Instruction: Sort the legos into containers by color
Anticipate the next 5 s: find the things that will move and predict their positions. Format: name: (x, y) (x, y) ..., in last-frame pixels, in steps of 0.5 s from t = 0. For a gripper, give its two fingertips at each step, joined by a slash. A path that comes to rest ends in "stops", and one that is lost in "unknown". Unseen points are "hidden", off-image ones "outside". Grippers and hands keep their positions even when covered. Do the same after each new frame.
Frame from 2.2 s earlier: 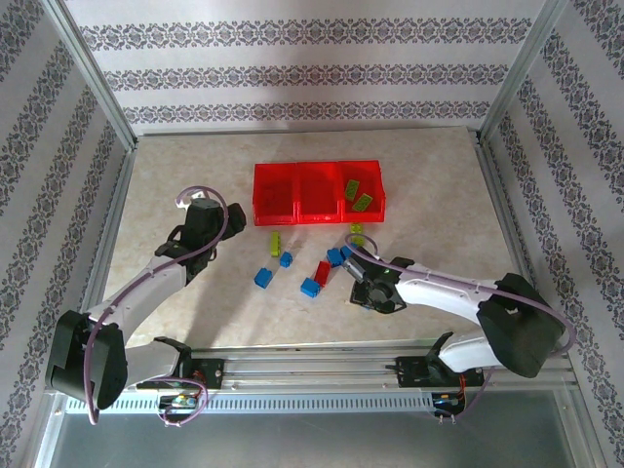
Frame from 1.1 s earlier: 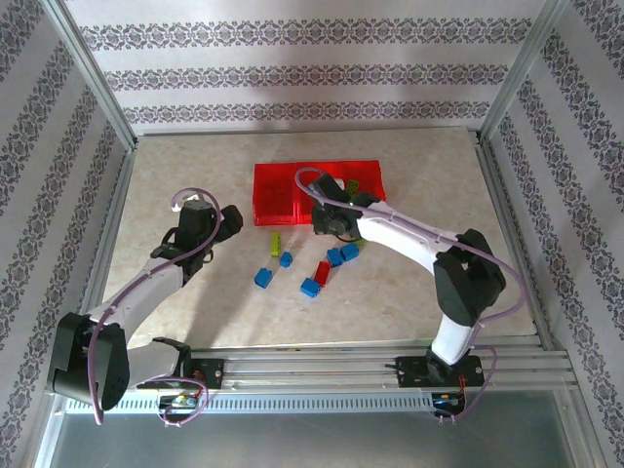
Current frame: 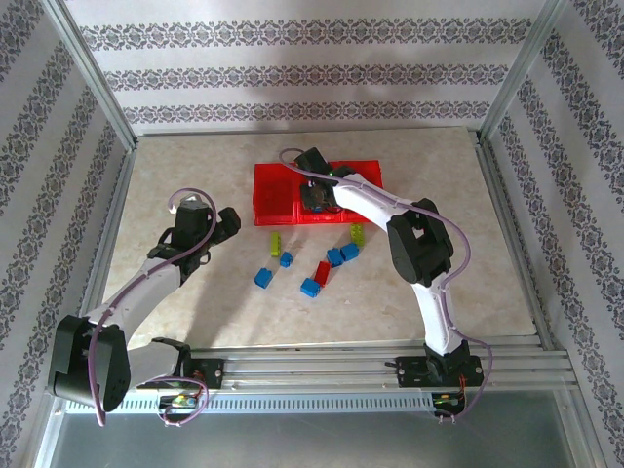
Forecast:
blue lego brick: (349, 252) (349, 252) (349, 252) (349, 252) (349, 252) (351, 254) (356, 259) (361, 262) (361, 262) hidden hidden
robot's right gripper: (311, 200)/(322, 198) (309, 194)/(322, 192) (328, 214)/(353, 215) (340, 232)/(373, 237) (344, 233)/(377, 240) (346, 242)/(378, 248) (353, 254)/(385, 261) (356, 259)/(375, 263) (357, 261)/(368, 264) (348, 252)/(358, 253) (325, 214)/(335, 214)

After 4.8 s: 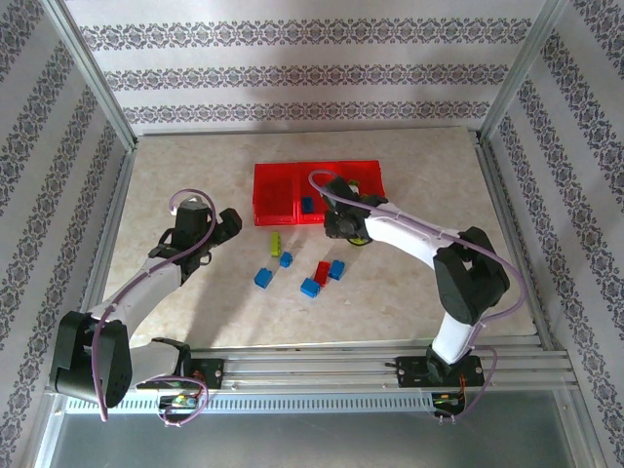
robot's right gripper: (334, 227)/(344, 228) (314, 203)/(324, 202) (314, 199)/(328, 197) (314, 199)/(330, 197) (323, 212)/(341, 212) (332, 251)/(355, 253) (328, 261)/(351, 264) (333, 267)/(351, 270) (337, 272)/(353, 274) (339, 272)/(351, 274) (331, 255)/(342, 256)

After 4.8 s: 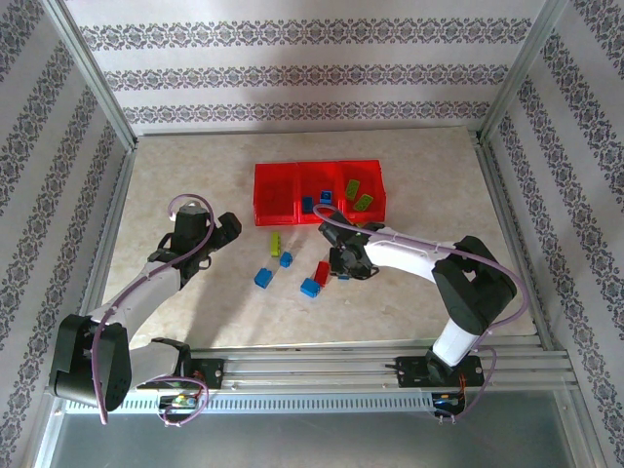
blue lego brick: (343, 272) hidden hidden hidden hidden (328, 206) hidden (328, 206) stops
robot's left gripper: (205, 239)/(232, 223) (206, 241)/(233, 224) (206, 241)/(233, 224) (206, 241)/(233, 224) (205, 240)/(232, 224) (207, 239)/(235, 223) (225, 240)/(253, 229) (245, 245)/(274, 238) (241, 247)/(272, 238) (235, 245)/(267, 235) (230, 245)/(262, 235)
robot's right gripper: (338, 270)/(349, 272) (320, 224)/(331, 224) (321, 201)/(331, 202) (314, 201)/(324, 201) (307, 195)/(323, 194) (314, 191)/(335, 189) (335, 216)/(369, 216) (350, 231)/(382, 235) (349, 243)/(373, 245) (353, 238)/(366, 239) (359, 241)/(367, 241)

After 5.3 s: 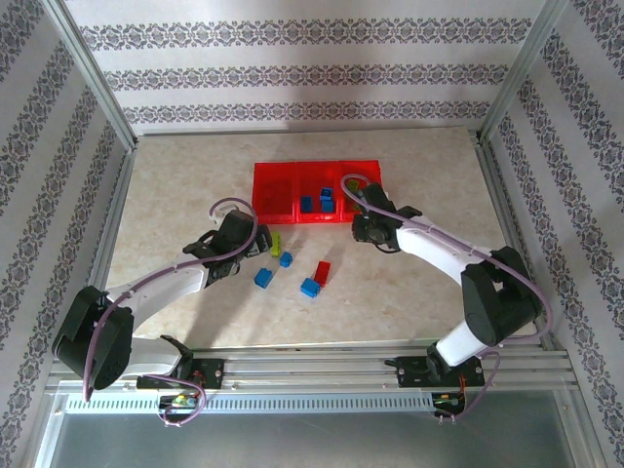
robot's left gripper: (229, 245)/(262, 235) (229, 243)/(262, 232) (228, 242)/(260, 232) (226, 243)/(259, 232) (224, 244)/(257, 233) (217, 251)/(249, 238) (213, 254)/(244, 240) stops
robot's right gripper: (361, 229)/(370, 230) (362, 200)/(371, 201) (358, 191)/(366, 191) (355, 183)/(370, 183) (355, 182)/(373, 183) (323, 203)/(344, 202) (314, 243)/(334, 241) (317, 269)/(342, 270) (314, 271)/(339, 272) (320, 275)/(333, 275) (321, 273)/(330, 273)

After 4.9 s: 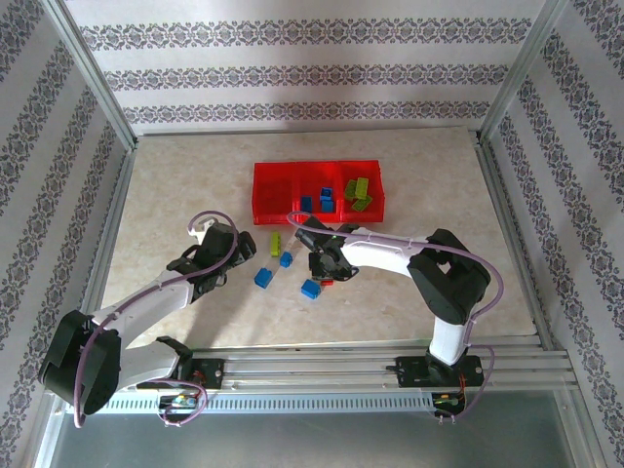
red lego brick: (326, 274) (313, 251) hidden hidden hidden hidden hidden (278, 188) stops
robot's right gripper: (321, 274)/(330, 274) (308, 251)/(316, 250) (286, 214)/(294, 213) (274, 189)/(282, 188) (273, 189)/(285, 187) (271, 187)/(289, 183) (284, 206)/(309, 201) (299, 252)/(328, 247) (307, 287)/(332, 276) (306, 297)/(324, 286) (307, 293)/(316, 287)

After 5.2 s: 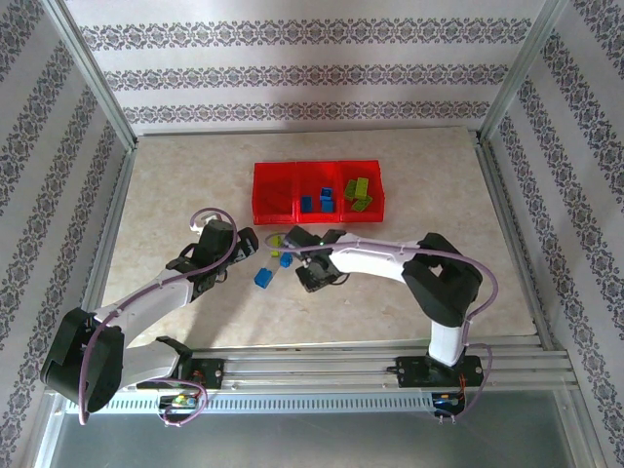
robot's left gripper: (219, 250)/(249, 237) (216, 249)/(246, 235) (212, 245)/(242, 231) (221, 250)/(252, 240) (236, 264)/(265, 261) (249, 275)/(275, 279) (252, 279)/(269, 283) (255, 273)/(264, 274) (283, 213)/(293, 214) (310, 193)/(319, 195) (309, 197)/(321, 200)
robot's right gripper: (312, 283)/(321, 278) (311, 200)/(320, 199) (312, 186)/(320, 185) (308, 185)/(323, 183) (315, 185)/(334, 183) (324, 212)/(359, 206) (354, 219)/(391, 219) (365, 218)/(402, 223) (374, 221)/(410, 229) (379, 221)/(415, 231) (383, 219)/(419, 230)

